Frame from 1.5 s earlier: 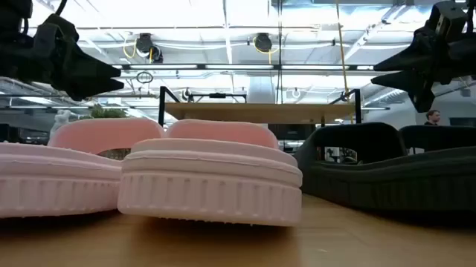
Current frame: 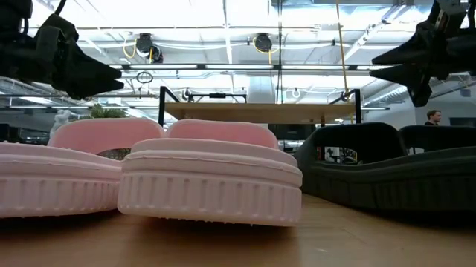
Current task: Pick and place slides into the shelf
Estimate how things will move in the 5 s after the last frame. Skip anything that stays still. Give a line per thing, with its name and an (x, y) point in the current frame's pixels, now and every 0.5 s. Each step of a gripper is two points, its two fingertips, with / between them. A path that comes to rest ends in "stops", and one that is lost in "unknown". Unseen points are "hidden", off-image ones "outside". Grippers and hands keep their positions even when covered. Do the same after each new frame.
robot's left gripper: (125, 86)/(122, 76) (127, 73)/(125, 53) (123, 31)/outside outside outside outside outside outside outside stops
robot's right gripper: (373, 63)/(371, 73) (372, 34)/(370, 47) outside/(376, 9) outside outside outside outside outside outside outside outside

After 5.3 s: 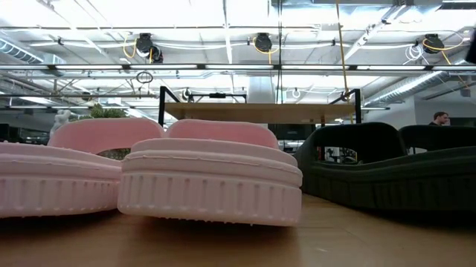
robot's right gripper: outside outside/(435, 24) (462, 59)/(444, 73) (468, 38)/(439, 56) outside/(453, 37) (462, 42)/(434, 64) (454, 68)/(432, 93) (444, 92)/(425, 116) (430, 100)/(413, 124) (435, 119)/(417, 143) (434, 128)/(415, 150)

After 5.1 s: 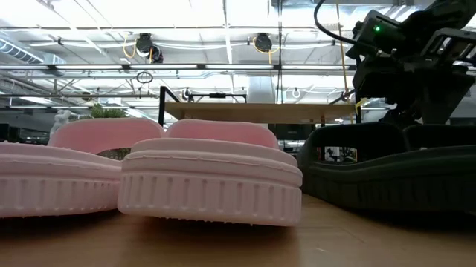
black slide sandal: (454, 159) (454, 159) (454, 159) (455, 158) (455, 156) (447, 131) (417, 45) (387, 0) (329, 0) (301, 0) (276, 7)
robot's right gripper: (428, 129)/(411, 151) (447, 124)/(428, 149) (453, 124)/(437, 155) (462, 116)/(447, 149) (458, 126)/(450, 140) (470, 108)/(470, 109) outside outside outside outside (286, 3)/(286, 3)

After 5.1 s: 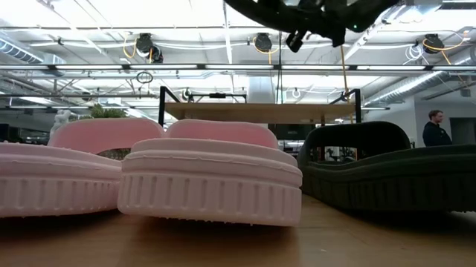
black slide sandal: (271, 9) (272, 31) (267, 40) (267, 56) (271, 64) (271, 63) (271, 62) (274, 53) (274, 39) (273, 26) (271, 12)
robot's left gripper: outside outside outside outside (159, 2)/outside (159, 2)/outside outside outside (166, 5)/outside (192, 11)/outside (203, 14)/outside
robot's right gripper: (286, 6)/(286, 6) (289, 22)/(289, 22) (284, 40)/(284, 40) (287, 45)/(287, 45) (292, 57)/(292, 57) (292, 56)/(292, 56) (293, 54)/(293, 54) (297, 53)/(297, 53) (302, 23)/(302, 23) (299, 21)/(299, 21) (289, 4)/(289, 4)

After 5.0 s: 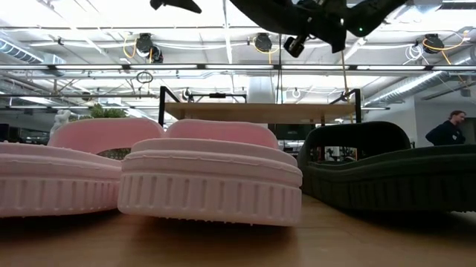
black slide sandal: (271, 12) (275, 9) (279, 6) (277, 6) (273, 6) (270, 6) (275, 3) (273, 3) (269, 4) (264, 7) (266, 15)
robot's left gripper: (203, 14)/outside (212, 9)/outside (227, 5)/outside outside (244, 14)/outside (244, 24)/outside (249, 24)/outside (268, 8)/(269, 2) (264, 11)/(266, 5) (256, 13)/(258, 7) (266, 24)/(268, 19)
robot's right gripper: (289, 4)/(289, 4) (288, 2)/(288, 2) outside outside outside outside outside outside outside outside/(293, 5) (299, 9)/(296, 15)

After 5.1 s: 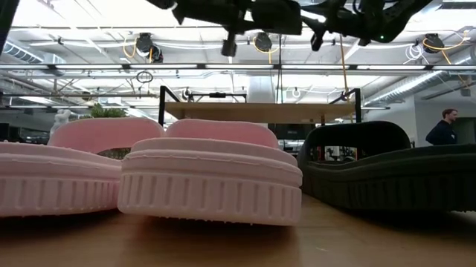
black slide sandal: (266, 16) (294, 38) (306, 43) (313, 58) (318, 63) (320, 72) (323, 80) stops
robot's left gripper: (275, 25)/(277, 20) (307, 51)/(308, 46) (314, 49)/(315, 44) (323, 67)/(325, 62) (322, 70)/(324, 66) (324, 78)/(326, 74) (324, 85)/(326, 81) (322, 84)/(325, 78) (323, 84)/(326, 75) (321, 88)/(325, 80) (321, 88)/(325, 79)
robot's right gripper: (301, 7)/(298, 13) outside outside stops

